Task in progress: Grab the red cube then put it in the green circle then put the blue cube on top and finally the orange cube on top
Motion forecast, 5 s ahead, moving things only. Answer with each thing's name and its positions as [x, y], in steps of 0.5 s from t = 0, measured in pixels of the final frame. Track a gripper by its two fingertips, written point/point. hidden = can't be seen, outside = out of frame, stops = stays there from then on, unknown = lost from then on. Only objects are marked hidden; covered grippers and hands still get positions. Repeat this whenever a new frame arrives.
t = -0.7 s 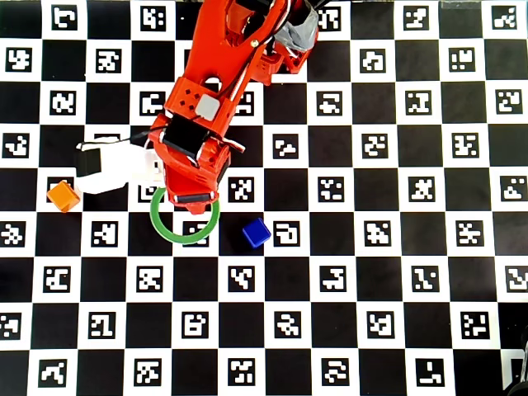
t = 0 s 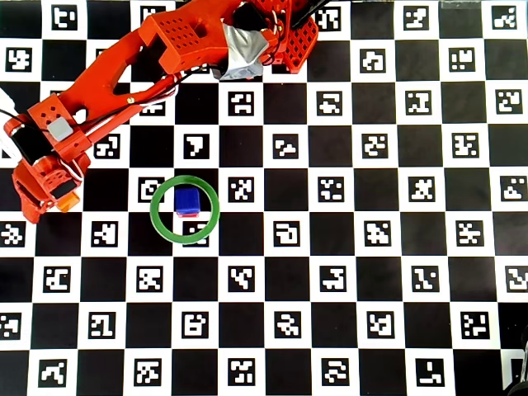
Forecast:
orange cube: [64, 197] [67, 196] [69, 194] [78, 192] [106, 196] hidden hidden hidden hidden hidden hidden
red robot gripper: [35, 222]/[71, 186] [45, 213]/[72, 186] [54, 205]/[73, 185] [63, 203]/[82, 183] [94, 210]/[109, 187] [131, 216]/[140, 192] [165, 219]/[169, 195] [192, 221]/[191, 197] [187, 219]/[188, 195] [181, 216]/[184, 192] [180, 215]/[183, 190]

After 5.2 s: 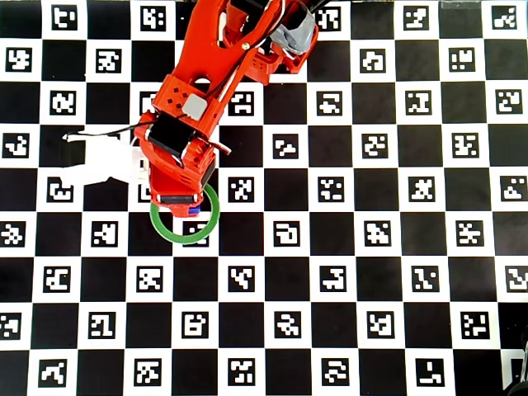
red robot gripper: [181, 215]/[183, 190] [182, 216]/[184, 190] [183, 222]/[185, 190] [184, 235]/[185, 188] [183, 220]/[188, 180] [198, 193]/[202, 167] [230, 178]/[228, 161] [257, 163]/[249, 155] [262, 153]/[254, 148] [264, 148]/[257, 144] [263, 148]/[256, 146]

